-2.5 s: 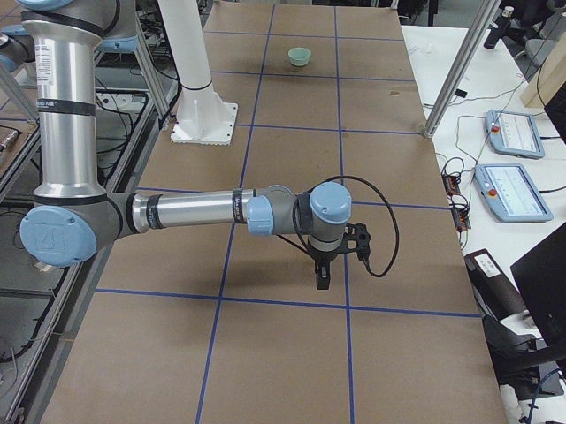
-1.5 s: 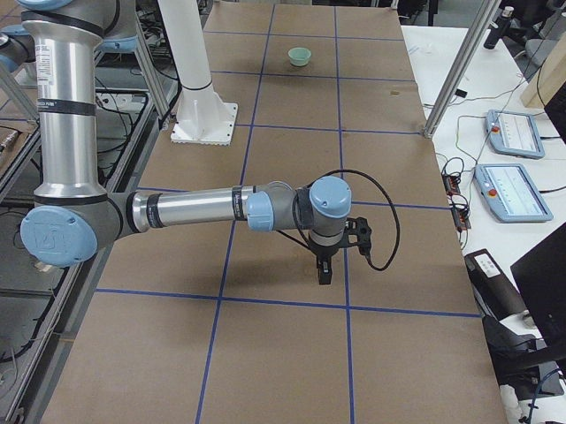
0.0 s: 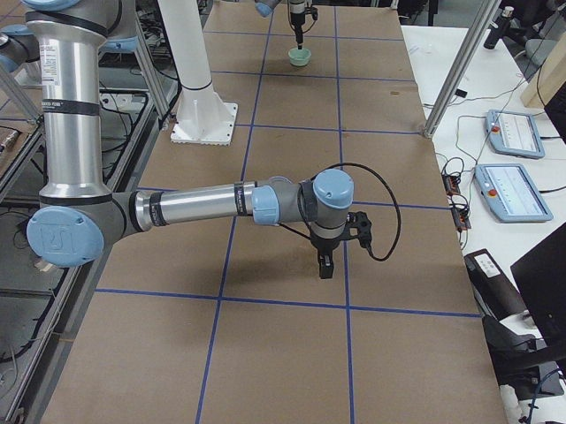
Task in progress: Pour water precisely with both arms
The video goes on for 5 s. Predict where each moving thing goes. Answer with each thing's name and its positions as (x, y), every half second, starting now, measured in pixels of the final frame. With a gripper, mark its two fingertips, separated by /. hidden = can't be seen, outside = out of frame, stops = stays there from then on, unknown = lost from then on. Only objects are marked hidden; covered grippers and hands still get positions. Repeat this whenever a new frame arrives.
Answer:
pale green bowl: (299, 57) (299, 57) (299, 57) (301, 56) (305, 56) (313, 70) (322, 92) (322, 109) (322, 121) stops
robot's left gripper: (298, 43)/(300, 51) (299, 47)/(300, 54) (299, 50)/(300, 55) (298, 52)/(298, 52) (299, 49)/(299, 49) (316, 59)/(316, 59) (318, 89)/(319, 89) (317, 112)/(318, 112) (318, 114)/(319, 116) (319, 101)/(326, 110) (320, 77)/(326, 87)
robot's right gripper: (319, 246)/(323, 275) (320, 245)/(324, 274) (320, 245)/(324, 273) (320, 245)/(324, 273) (321, 244)/(325, 272) (320, 245)/(324, 274) (319, 246)/(323, 275) (319, 247)/(322, 276) (318, 245)/(322, 274) (324, 229)/(327, 258) (310, 193)/(307, 216)

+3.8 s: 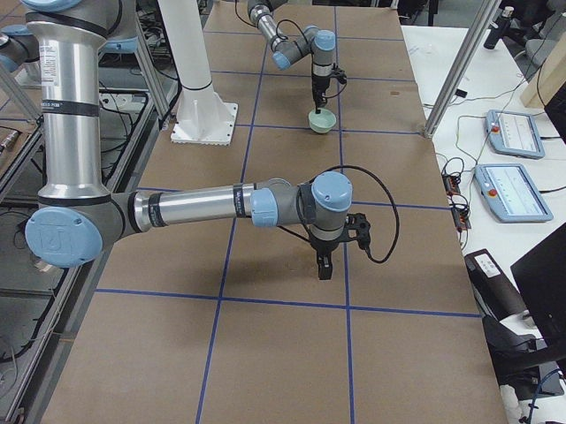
robot's left gripper: (318, 115)/(318, 115) (317, 108)/(322, 116) (321, 83)/(328, 93) (319, 72)/(325, 82) stops
robot's right gripper: (318, 246)/(322, 275) (321, 240)/(325, 269) (319, 204)/(318, 229) (293, 172)/(285, 191) (276, 167)/(267, 182) (263, 175)/(252, 188) (264, 189)/(254, 202) (267, 200)/(257, 213) (270, 208)/(259, 222) (274, 213)/(263, 226) (277, 211)/(266, 225)

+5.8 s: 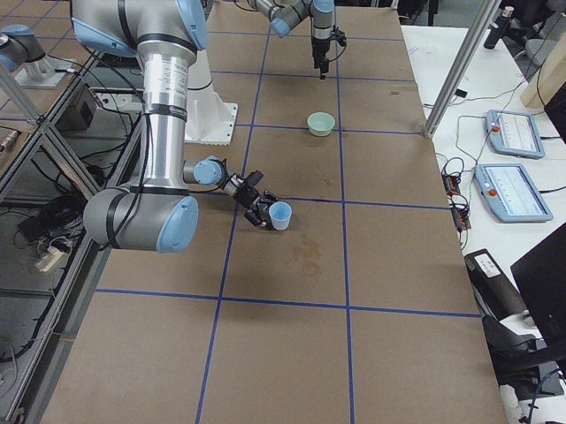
light blue cup: (280, 216) (281, 215) (282, 215) (282, 215) (291, 204) (300, 193) (309, 182) (310, 166) (311, 150) (312, 133) (309, 129)
robot's left gripper: (317, 70)/(322, 80) (317, 70)/(322, 80) (316, 69)/(321, 79) (316, 68)/(321, 78) (316, 68)/(321, 78) (316, 68)/(321, 78) (316, 67)/(321, 77) (315, 67)/(321, 77) (318, 64)/(322, 73) (324, 55)/(328, 65) (327, 51)/(330, 61)
robot's right gripper: (283, 214)/(273, 229) (287, 213)/(276, 227) (289, 213)/(279, 227) (292, 214)/(281, 228) (294, 217)/(286, 228) (303, 205)/(296, 216) (314, 184)/(312, 197) (315, 168)/(318, 180) (311, 148)/(319, 158) (309, 136)/(318, 144) (307, 124)/(317, 132)

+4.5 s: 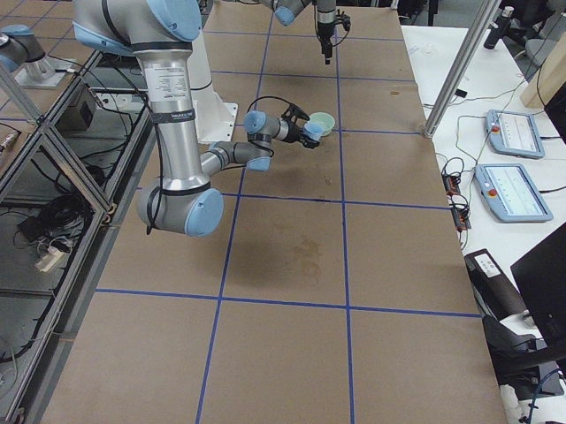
light blue cup: (312, 132) (308, 129) (305, 125) (301, 121) (302, 122) (303, 124) (304, 124) (306, 122) (307, 119) stops
robot's right gripper: (309, 135)/(318, 143) (307, 124)/(316, 132) (302, 124)/(312, 131) (298, 123)/(308, 130) (297, 125)/(307, 132) (298, 127)/(308, 133) (301, 124)/(311, 130) (303, 122)/(314, 128) stops

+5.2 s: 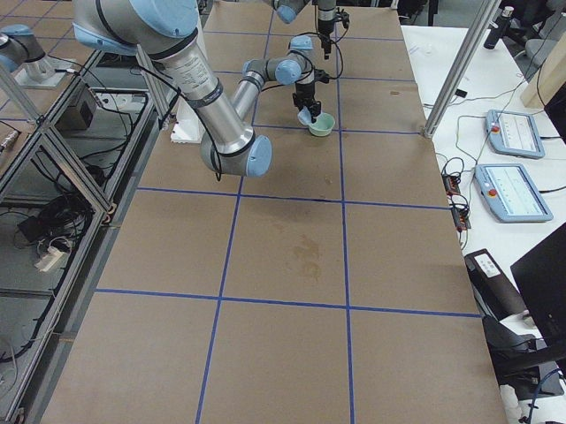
light blue cup: (306, 116) (315, 115) (323, 115) (329, 128) (328, 179) (325, 203) (322, 209) (320, 216) (318, 221) (316, 225) (314, 230)
robot's right gripper: (302, 118)/(313, 124) (305, 118)/(315, 125) (317, 113)/(326, 122) (330, 132)/(335, 143) (329, 179)/(331, 192) (332, 227)/(330, 241) (328, 220)/(326, 235) (325, 218)/(323, 232) (323, 223)/(321, 238) (322, 224)/(321, 239) (321, 226)/(319, 243)

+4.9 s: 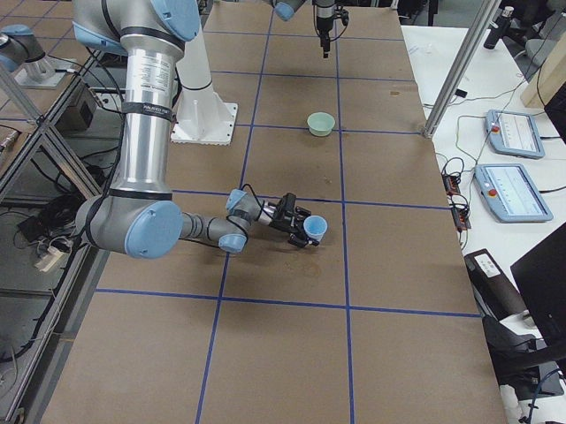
robot's left gripper: (323, 48)/(326, 59) (323, 48)/(326, 59) (323, 48)/(325, 59) (323, 48)/(326, 59) (322, 47)/(325, 58) (323, 48)/(326, 58) (322, 59)/(326, 68) (325, 75)/(330, 81) (322, 98)/(327, 105) (318, 108)/(322, 116) (318, 114)/(321, 121)
robot's right gripper: (321, 227)/(319, 243) (320, 222)/(318, 242) (316, 224)/(315, 244) (314, 220)/(313, 241) (307, 212)/(306, 234) (305, 205)/(308, 226) (324, 209)/(330, 233) (341, 211)/(350, 237) (346, 213)/(355, 240) (342, 219)/(349, 247) (340, 220)/(347, 248)

